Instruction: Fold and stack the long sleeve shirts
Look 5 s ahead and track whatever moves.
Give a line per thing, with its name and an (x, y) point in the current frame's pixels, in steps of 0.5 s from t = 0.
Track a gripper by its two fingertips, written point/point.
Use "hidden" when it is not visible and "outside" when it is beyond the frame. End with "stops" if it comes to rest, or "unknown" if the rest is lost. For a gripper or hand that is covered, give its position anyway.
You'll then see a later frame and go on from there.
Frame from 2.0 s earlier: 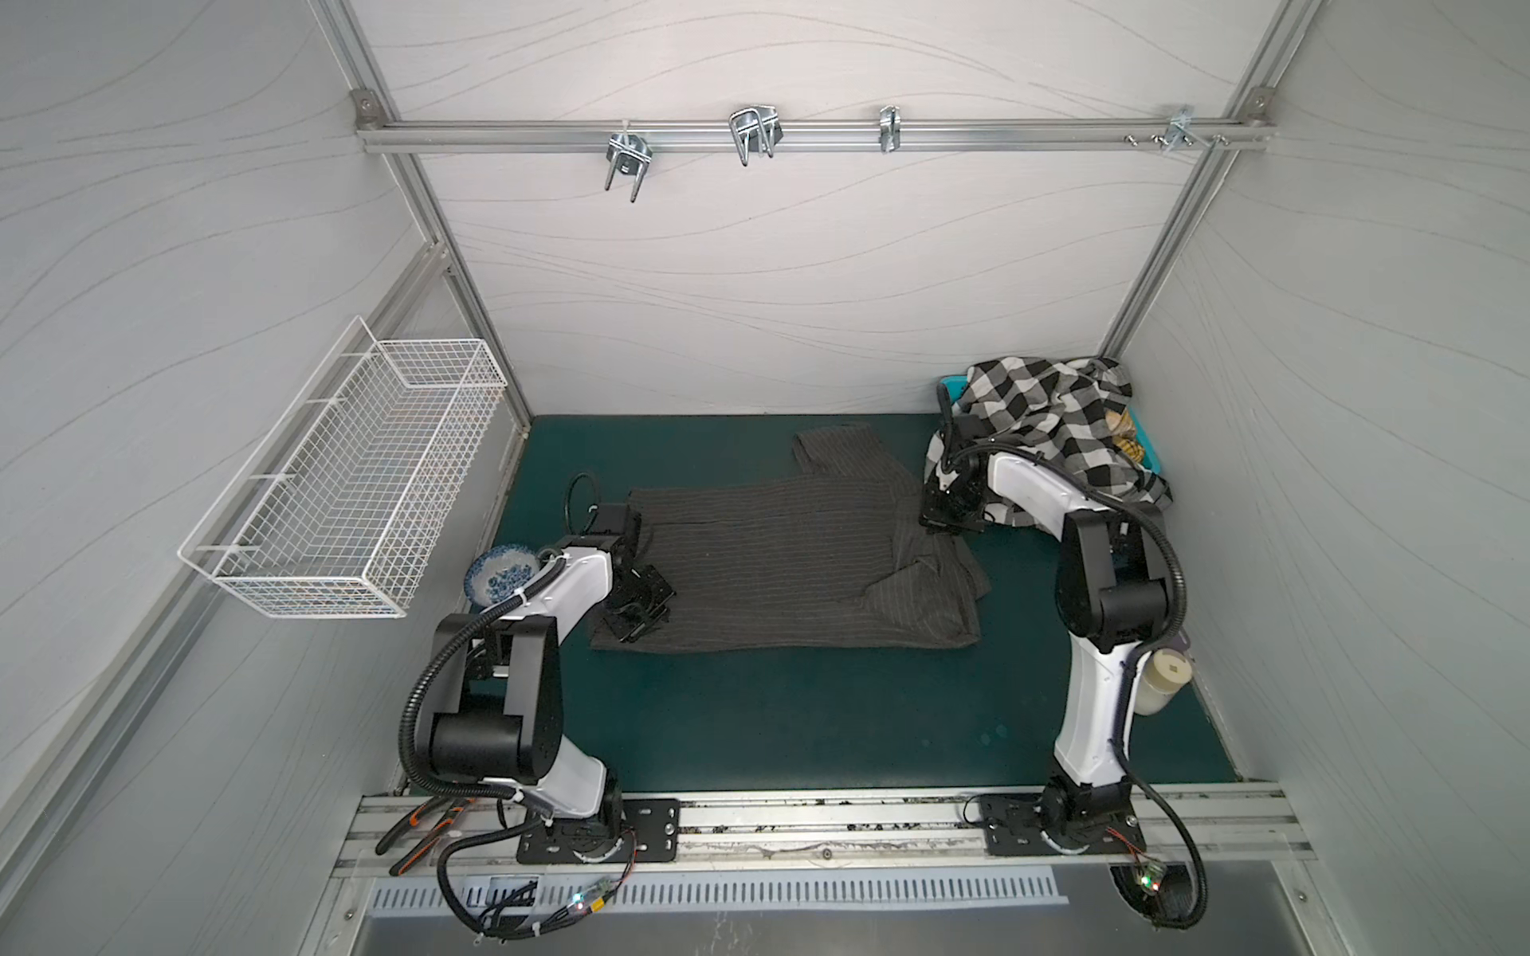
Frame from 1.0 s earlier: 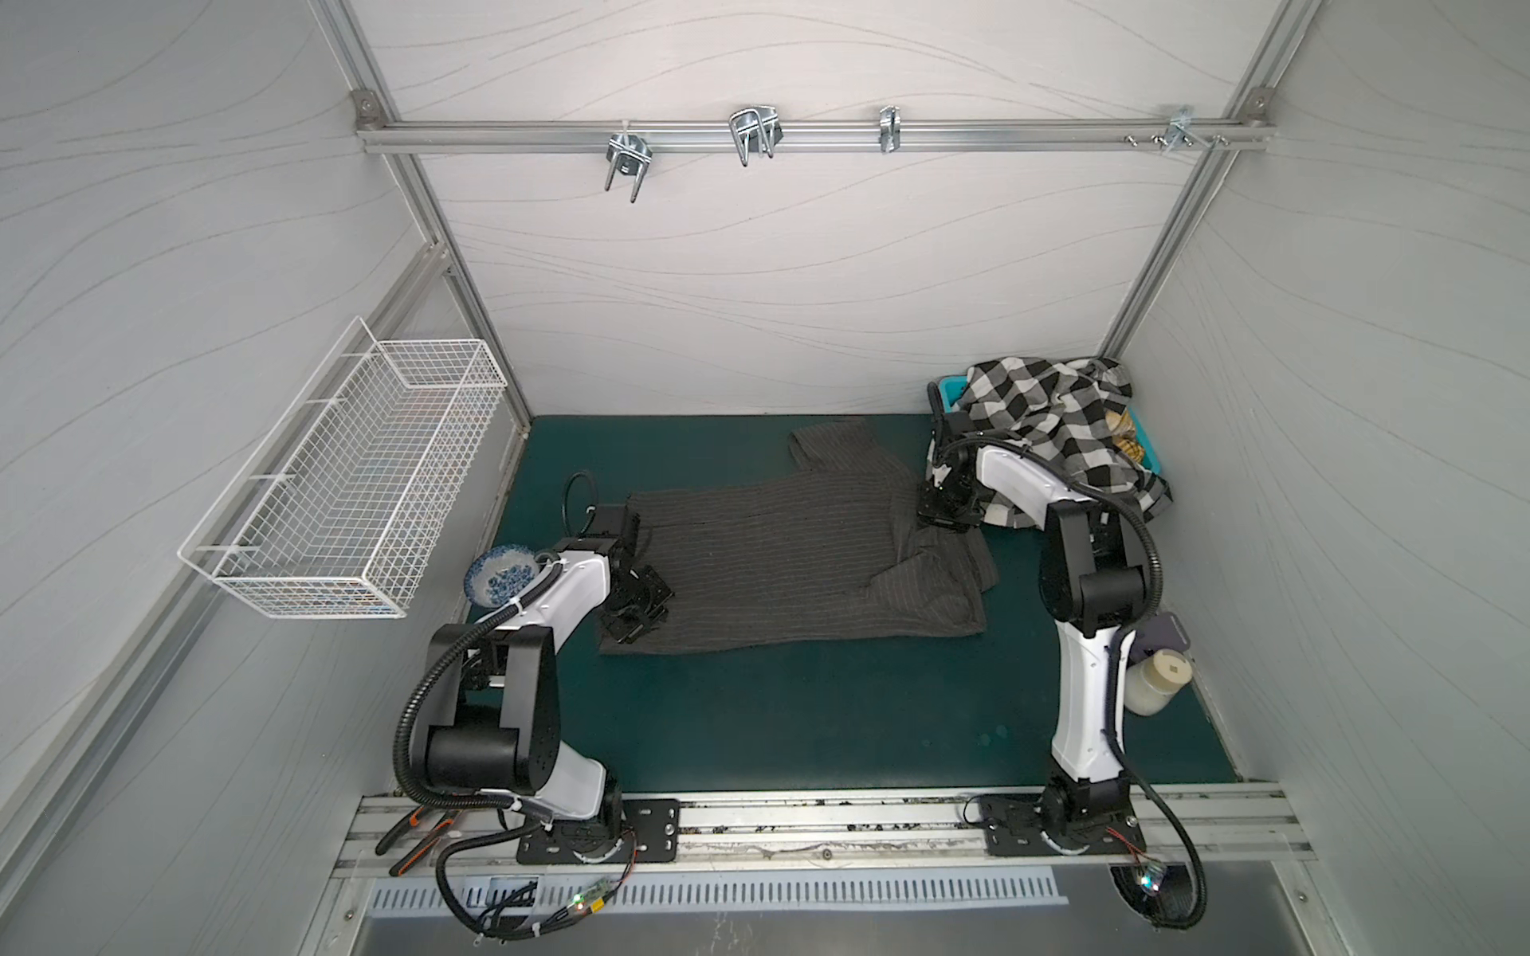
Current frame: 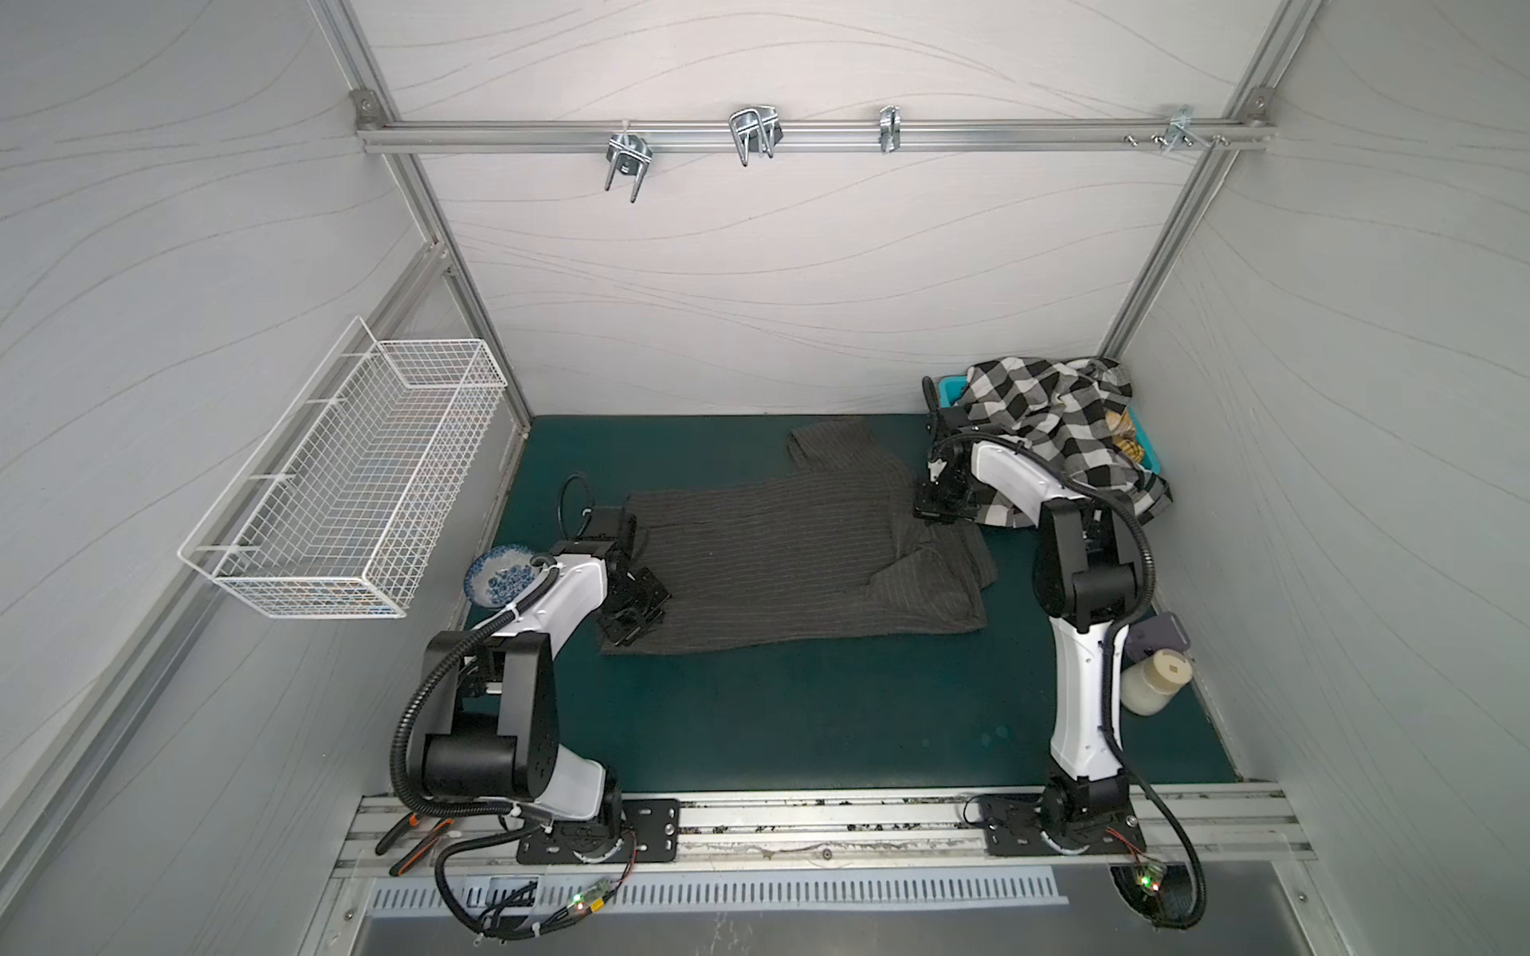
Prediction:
left gripper: (621, 643)/(662, 617) (623, 645)/(664, 618) (630, 645)/(667, 616) (638, 630)/(678, 587) (669, 606)/(704, 566) (683, 600)/(719, 561) (654, 631)/(689, 584) (667, 643)/(708, 597) (685, 577)/(722, 536) (692, 566)/(724, 535) (661, 587)/(692, 553)
right gripper: (916, 511)/(940, 521) (911, 498)/(929, 506) (917, 444)/(930, 454) (854, 476)/(866, 489) (790, 552)/(804, 568) (815, 519)/(829, 534) (761, 579)/(778, 595) (815, 557)/(837, 581) (873, 563)/(916, 585) (888, 566)/(938, 587) (901, 551)/(940, 584)

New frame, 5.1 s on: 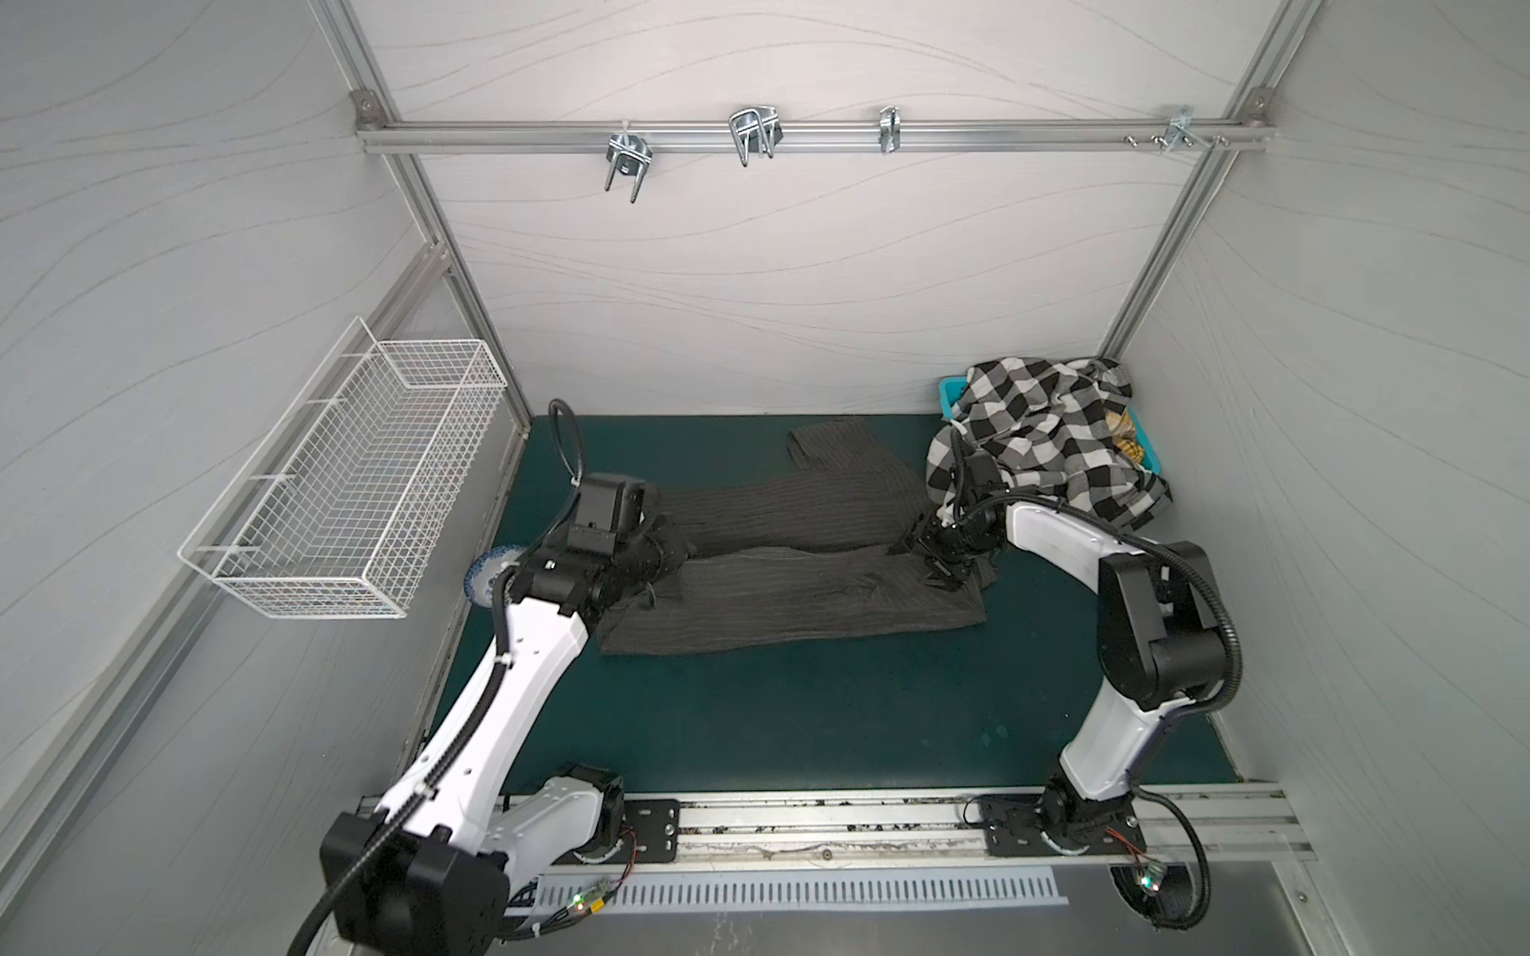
left gripper: (653, 593)/(684, 557) (651, 623)/(680, 588) (644, 632)/(671, 600) (638, 636)/(664, 605) (631, 631)/(656, 600) (624, 627)/(648, 596) (618, 624)/(642, 591) (618, 595)/(642, 565) (617, 582)/(641, 551) (612, 628)/(636, 594) (613, 627)/(638, 591)
right gripper: (904, 547)/(940, 583) (908, 563)/(942, 606) (922, 560)/(951, 604) (927, 562)/(957, 603) (927, 574)/(957, 611) (927, 586)/(958, 619) (932, 586)/(960, 622) (936, 590)/(964, 620) (942, 591)/(968, 621) (944, 598)/(967, 636) (943, 602)/(964, 647)

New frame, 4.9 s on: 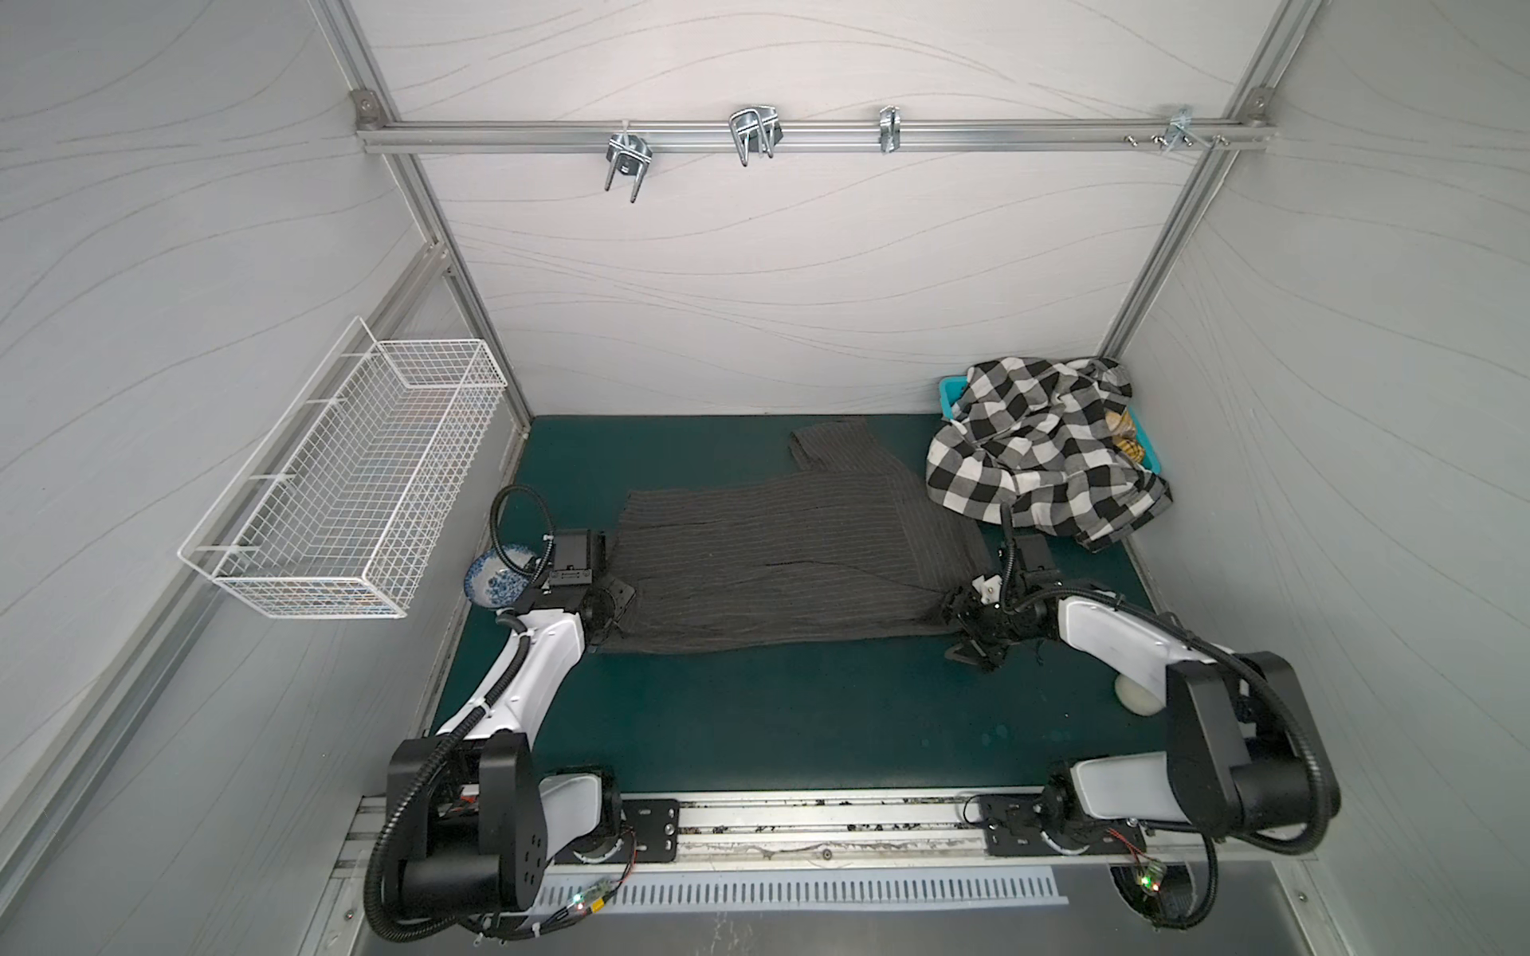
dark grey long sleeve shirt: (801, 554) (801, 554) (803, 569) (810, 619) stops
left gripper: (607, 631)/(631, 595) (636, 611)/(667, 575) (641, 633)/(672, 593) (626, 670)/(665, 633) (615, 581)/(655, 549) (614, 536)/(650, 512) (614, 540)/(650, 514) stops
right gripper: (949, 609)/(966, 660) (920, 574)/(959, 597) (916, 612)/(961, 631) (931, 644)/(977, 672) (938, 554)/(974, 589) (942, 505)/(971, 545) (927, 485)/(956, 514) (909, 492)/(942, 507) (909, 499)/(938, 508) (911, 504)/(936, 510) (921, 502)/(941, 511)

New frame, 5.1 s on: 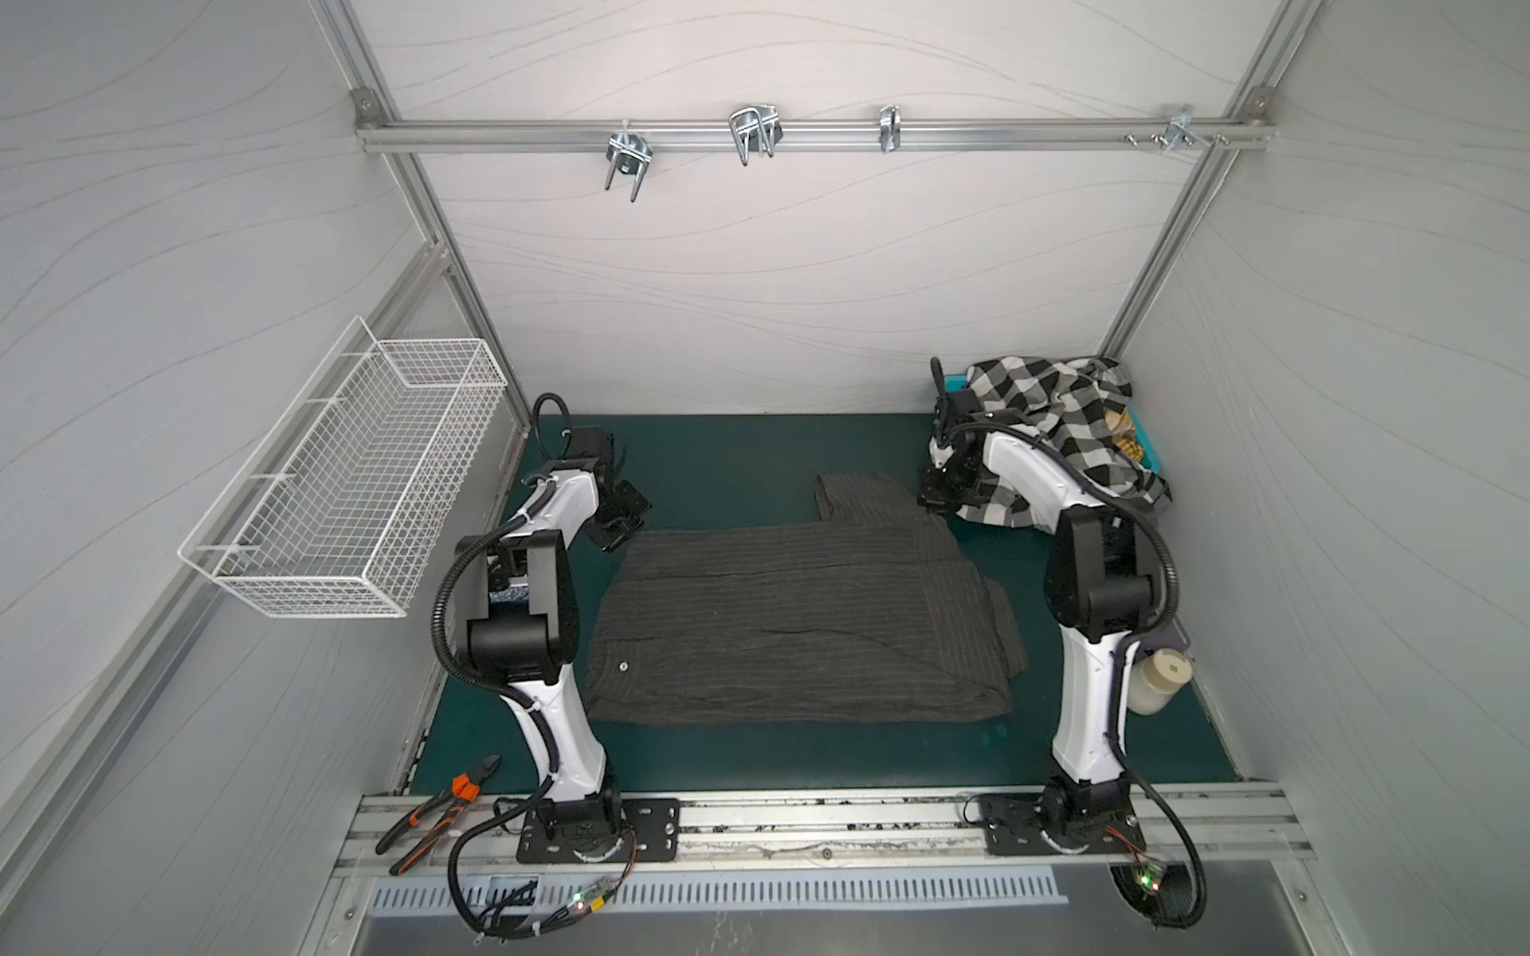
left gripper: (610, 547)/(643, 521) (605, 581)/(634, 552) (590, 621)/(619, 590) (590, 631)/(617, 600) (595, 648)/(631, 610) (597, 649)/(633, 611) (596, 636)/(632, 598) (644, 569)/(687, 531) (698, 544)/(737, 501) (738, 568)/(774, 527) (753, 567)/(787, 532)
right gripper: (923, 502)/(942, 511) (940, 540)/(959, 550) (956, 607)/(978, 619) (944, 581)/(978, 601) (879, 509)/(910, 520) (771, 541)/(803, 541) (785, 553)/(804, 556) (795, 506)/(812, 515) (816, 524)/(831, 539) (798, 538)/(817, 551) (801, 538)/(823, 551)

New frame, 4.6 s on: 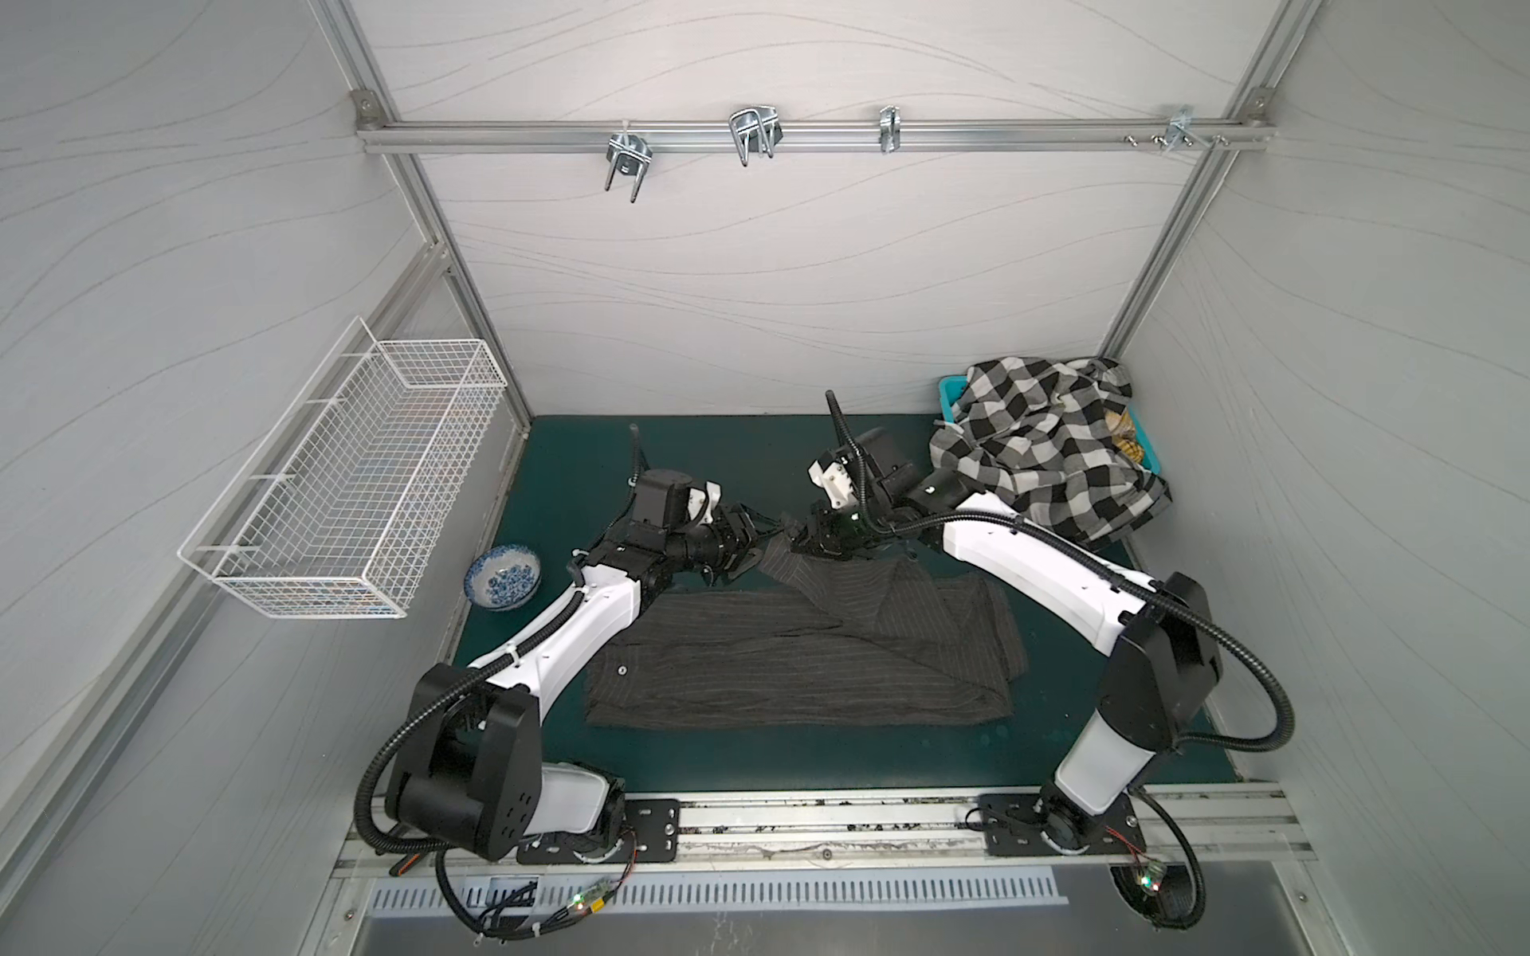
left gripper: (743, 571)/(779, 531) (755, 567)/(788, 532) (771, 541)/(796, 514) (795, 500)/(809, 480) (822, 515)/(837, 495) (829, 539)/(845, 514) (783, 570)/(798, 543) (738, 601)/(751, 571) (699, 624)/(712, 593) (674, 632)/(689, 600) (652, 639)/(669, 608)
right gripper: (796, 540)/(815, 552) (802, 537)/(824, 551) (824, 544)/(849, 560) (881, 573)/(908, 593) (918, 610)/(940, 634) (914, 638)/(939, 661) (930, 630)/(957, 653) (946, 622)/(975, 644) (957, 612)/(988, 634) (959, 599)/(992, 622) (960, 590)/(994, 614)

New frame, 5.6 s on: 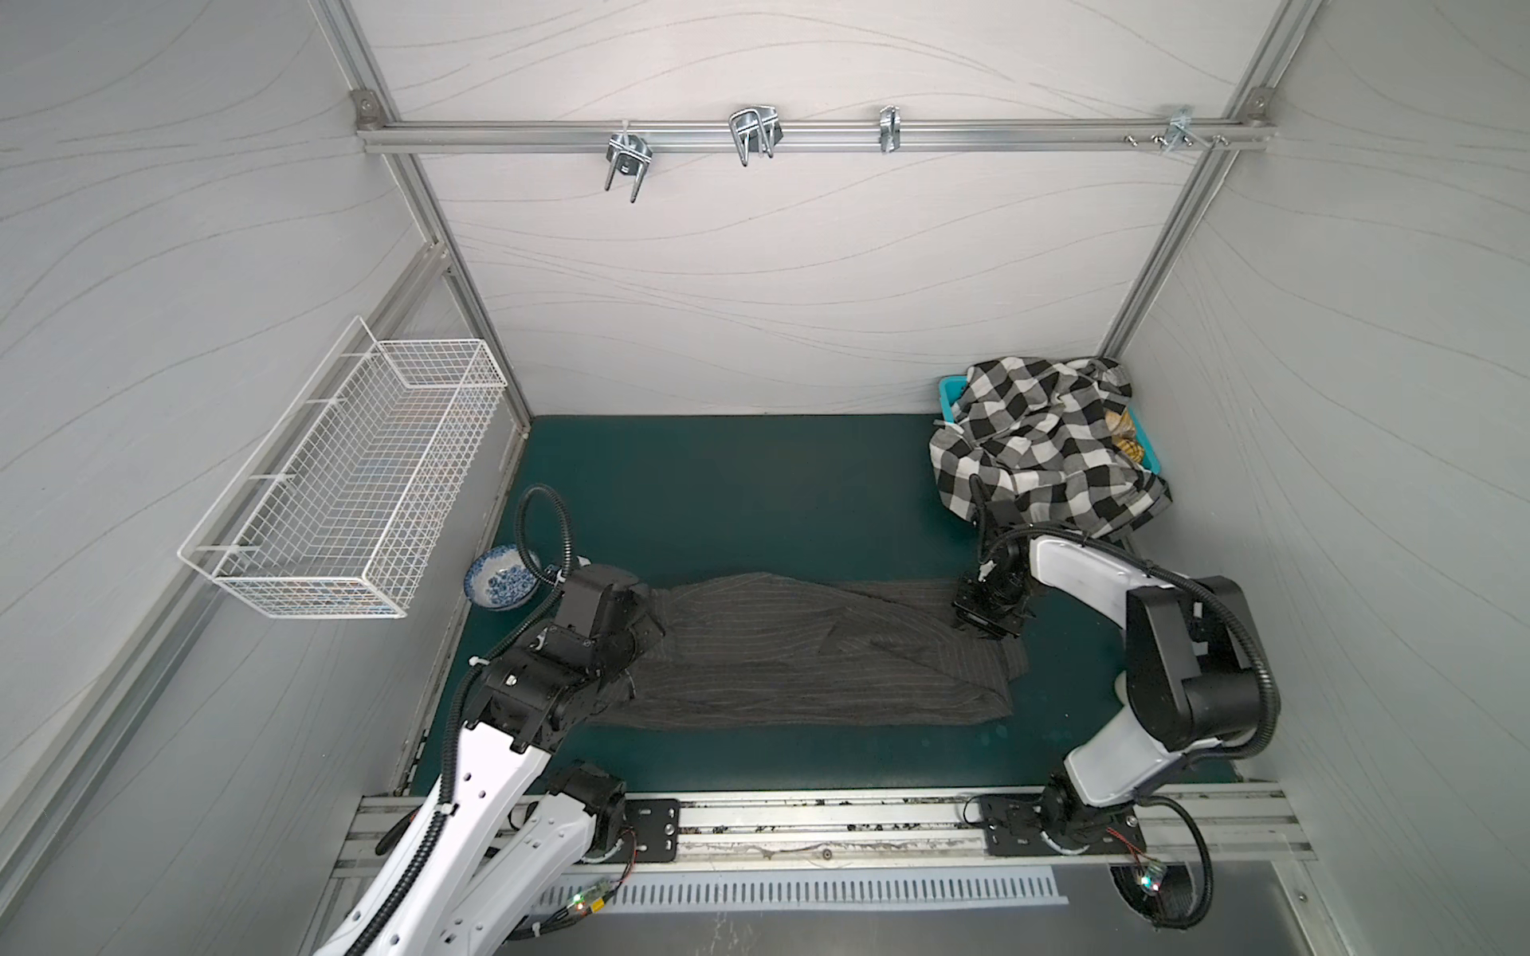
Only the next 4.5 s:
right gripper: (954, 612)/(987, 633) (956, 606)/(989, 629) (959, 602)/(992, 626) (956, 598)/(990, 622) (956, 590)/(990, 614) (964, 585)/(997, 607) (953, 583)/(986, 606) (889, 609)/(915, 630) (830, 632)/(851, 650) (815, 636)/(836, 654)

